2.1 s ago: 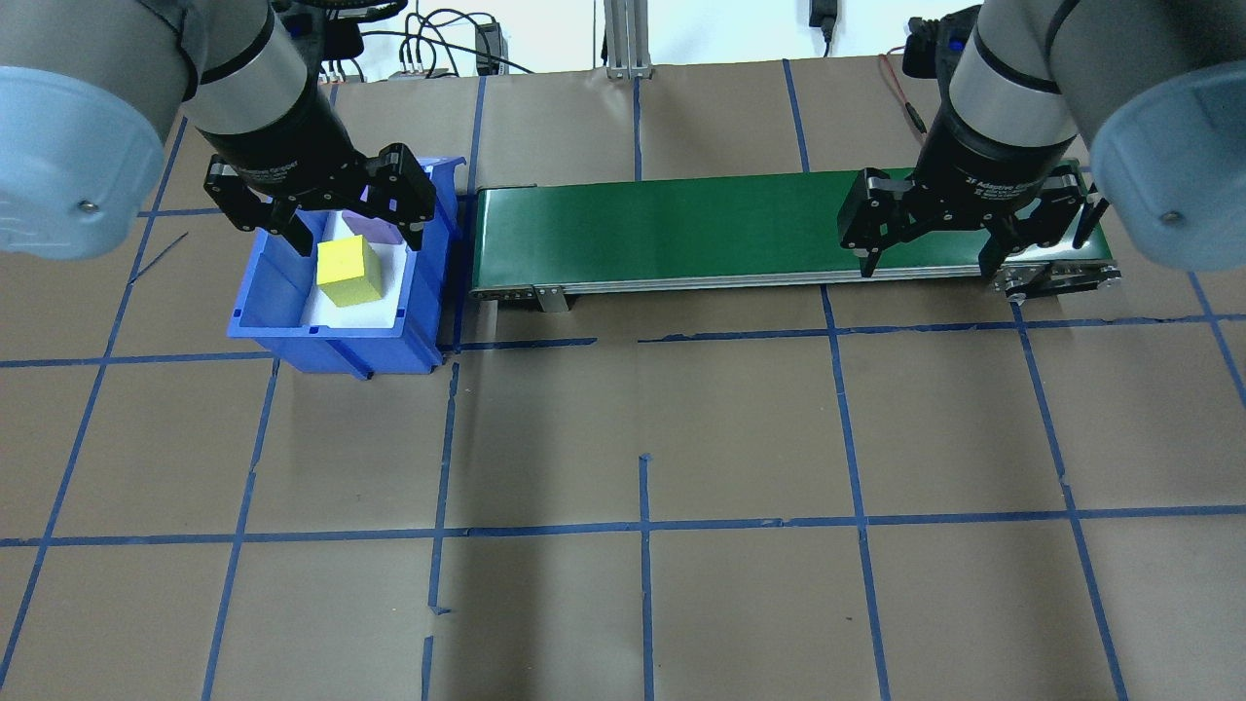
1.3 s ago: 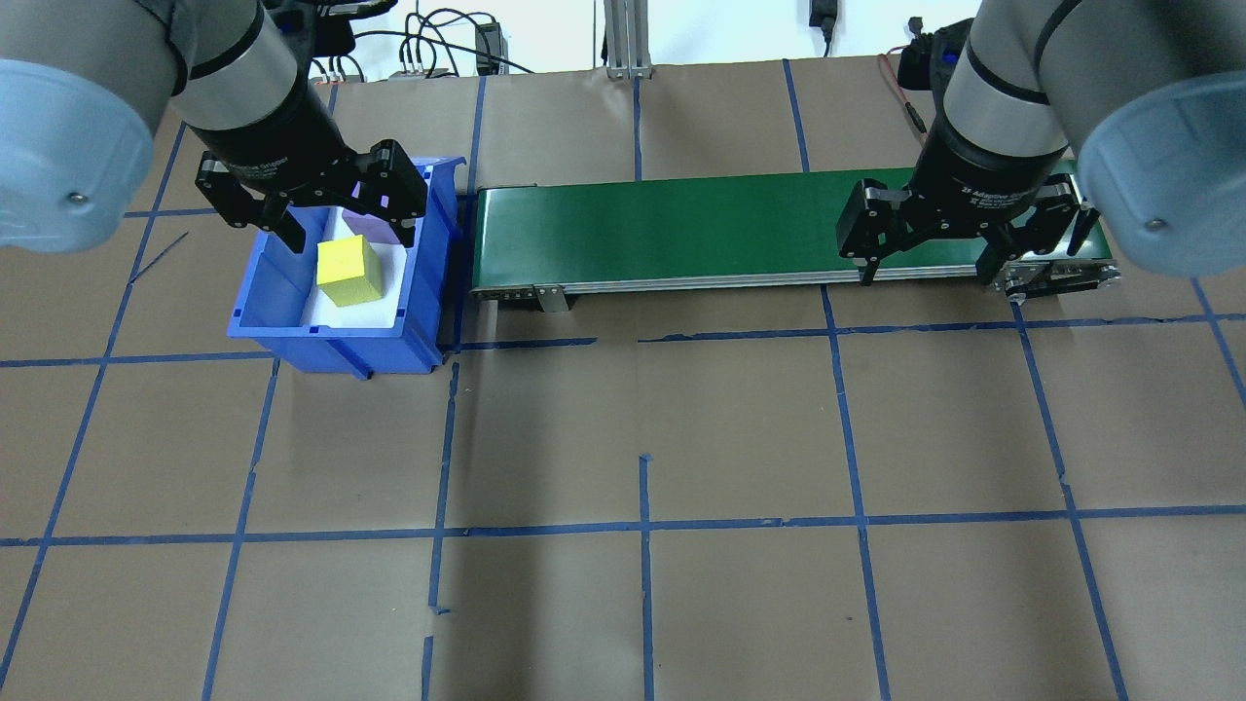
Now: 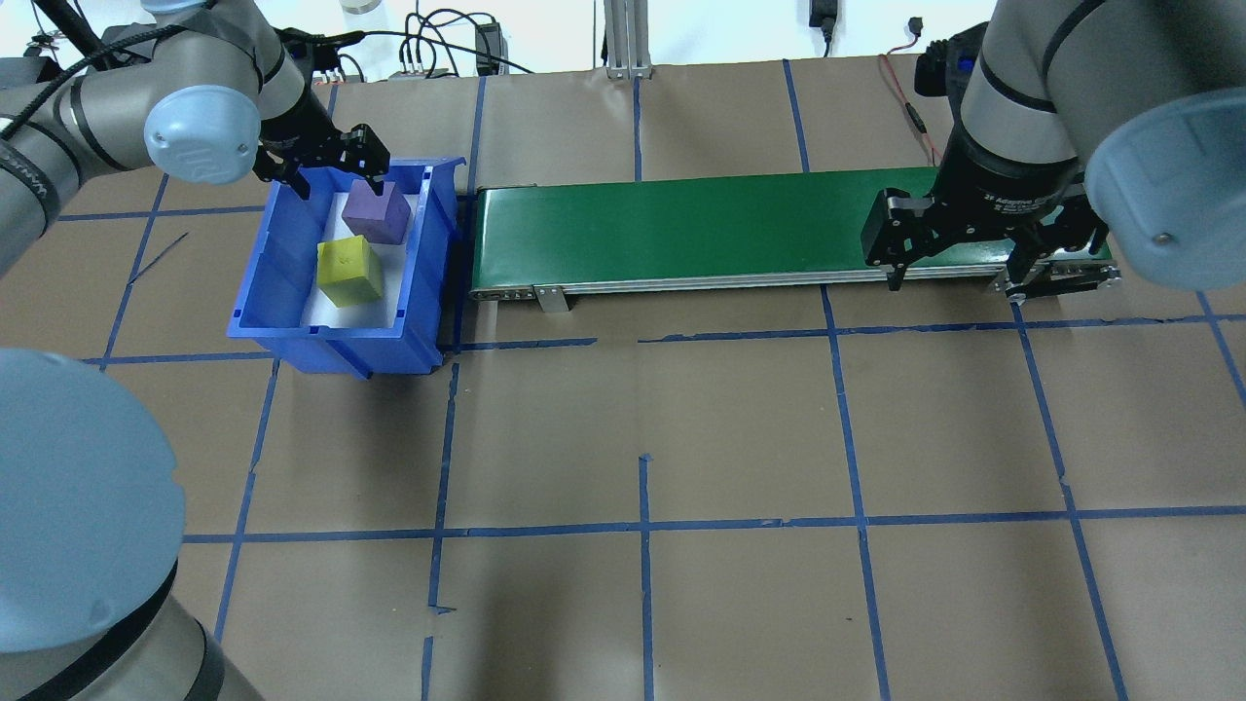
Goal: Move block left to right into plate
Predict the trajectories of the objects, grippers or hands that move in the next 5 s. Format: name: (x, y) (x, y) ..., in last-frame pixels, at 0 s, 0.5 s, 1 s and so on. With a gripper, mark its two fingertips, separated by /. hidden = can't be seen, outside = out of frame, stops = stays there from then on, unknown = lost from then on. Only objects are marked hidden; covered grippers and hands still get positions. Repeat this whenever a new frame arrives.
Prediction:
purple block: (376, 212) (376, 212) (370, 210) (360, 178) (422, 169) (492, 191) (522, 222) (549, 220) (573, 220) (599, 218) (624, 218)
robot's left gripper: (309, 192)/(378, 189) (344, 198)/(397, 197) (360, 206)/(397, 206) (331, 167)/(375, 167) (411, 151)/(458, 151) (489, 200)/(540, 201) (487, 207)/(555, 209) (465, 160)/(541, 162) (346, 181)/(424, 175) (282, 232)/(356, 222) (311, 270)/(376, 261)
robot's right gripper: (894, 282)/(1007, 275) (897, 281)/(1011, 274) (870, 289)/(980, 285) (868, 290)/(978, 286) (867, 290)/(977, 286) (867, 292)/(976, 288) (866, 292)/(975, 288) (865, 294)/(974, 292) (867, 291)/(976, 288) (868, 286)/(979, 283) (863, 286)/(968, 280)

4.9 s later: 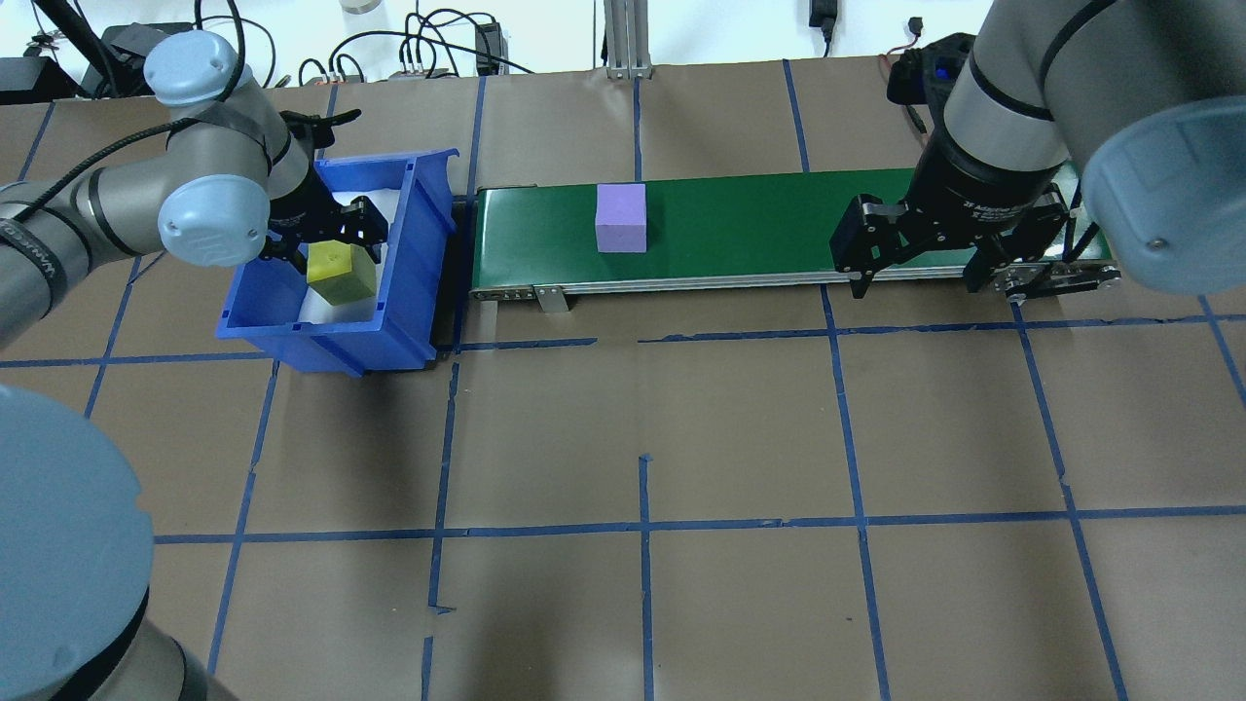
purple block: (621, 218) (647, 216) (674, 214) (699, 214) (724, 213) (751, 212) (776, 211) (801, 208) (827, 208) (859, 203) (993, 182)
yellow block: (341, 271) (341, 271) (342, 262) (378, 231) (488, 213) (542, 230) (540, 229) (541, 224) (565, 222) (589, 220) (613, 218)
robot's left gripper: (308, 267)/(375, 258) (335, 277)/(368, 273) (339, 264)/(353, 262) (330, 204)/(346, 203) (481, 196)/(497, 197) (540, 228)/(558, 230) (516, 219)/(571, 225) (504, 207)/(575, 214) (454, 169)/(540, 176) (379, 215)/(480, 222) (299, 235)/(403, 232)
robot's right gripper: (859, 288)/(966, 283) (882, 278)/(985, 270) (884, 278)/(988, 274) (869, 234)/(967, 234) (832, 170)/(917, 180) (808, 157)/(885, 172) (789, 172)/(859, 190) (785, 167)/(852, 186) (792, 187)/(843, 200) (843, 197)/(860, 200) (959, 172)/(980, 171)

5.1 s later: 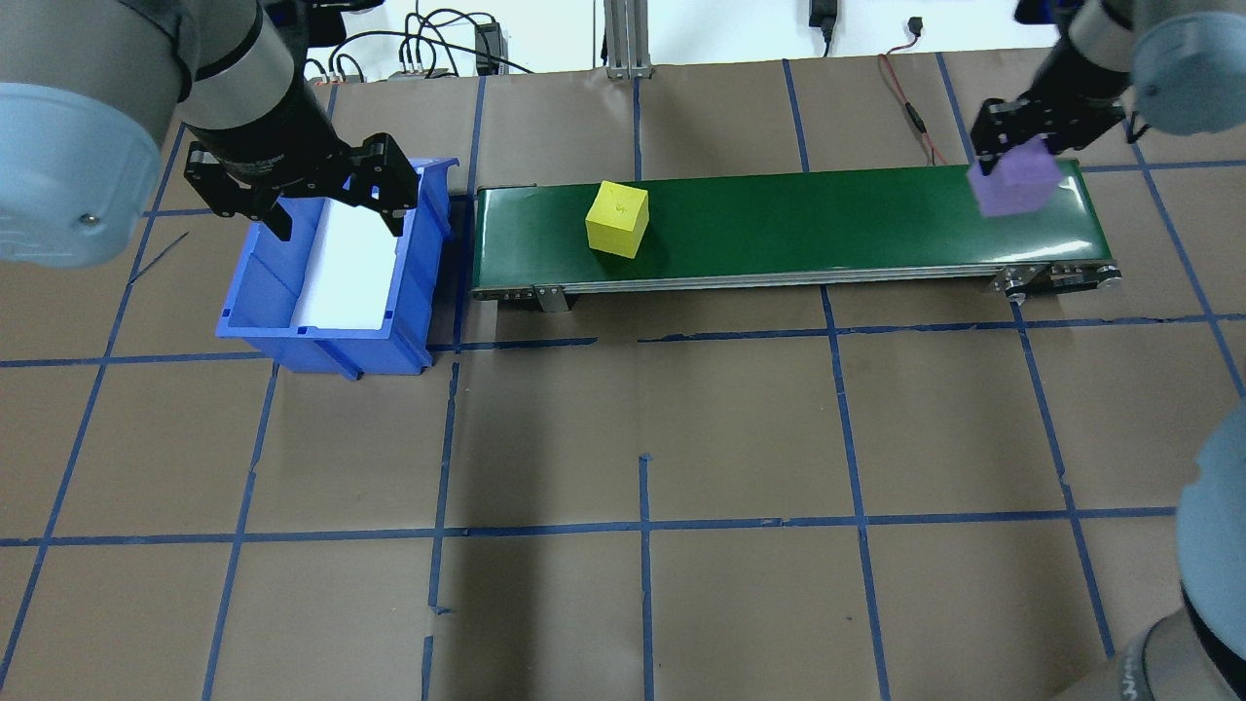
purple block: (1014, 179) (1244, 222) hidden hidden hidden hidden hidden hidden hidden hidden hidden
yellow block: (617, 218) (642, 218) (665, 216) (690, 216) (716, 214) (743, 213) (769, 211) (797, 209) (824, 208) (851, 208) (875, 207)
robot's right gripper: (1000, 172)/(1021, 171) outside outside outside outside outside (1234, 246)/outside (1003, 187)/(1083, 197) (901, 183)/(975, 205) (859, 178)/(926, 208) (845, 177)/(907, 205)

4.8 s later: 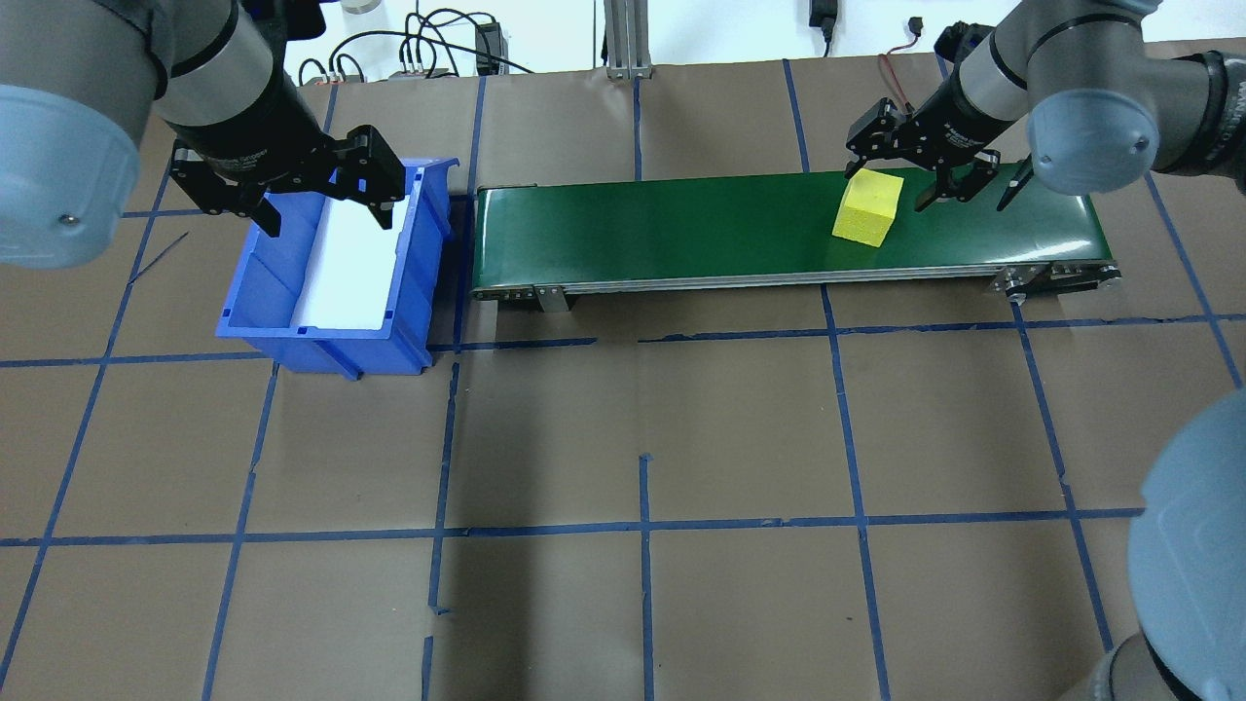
yellow block: (866, 206) (887, 208) (920, 196) (1072, 213) hidden hidden hidden hidden hidden hidden hidden
robot's right gripper: (849, 174)/(914, 205) (856, 200)/(897, 214) (893, 202)/(921, 207) (1047, 216)/(1080, 214) outside outside outside outside outside outside (1214, 329)/outside

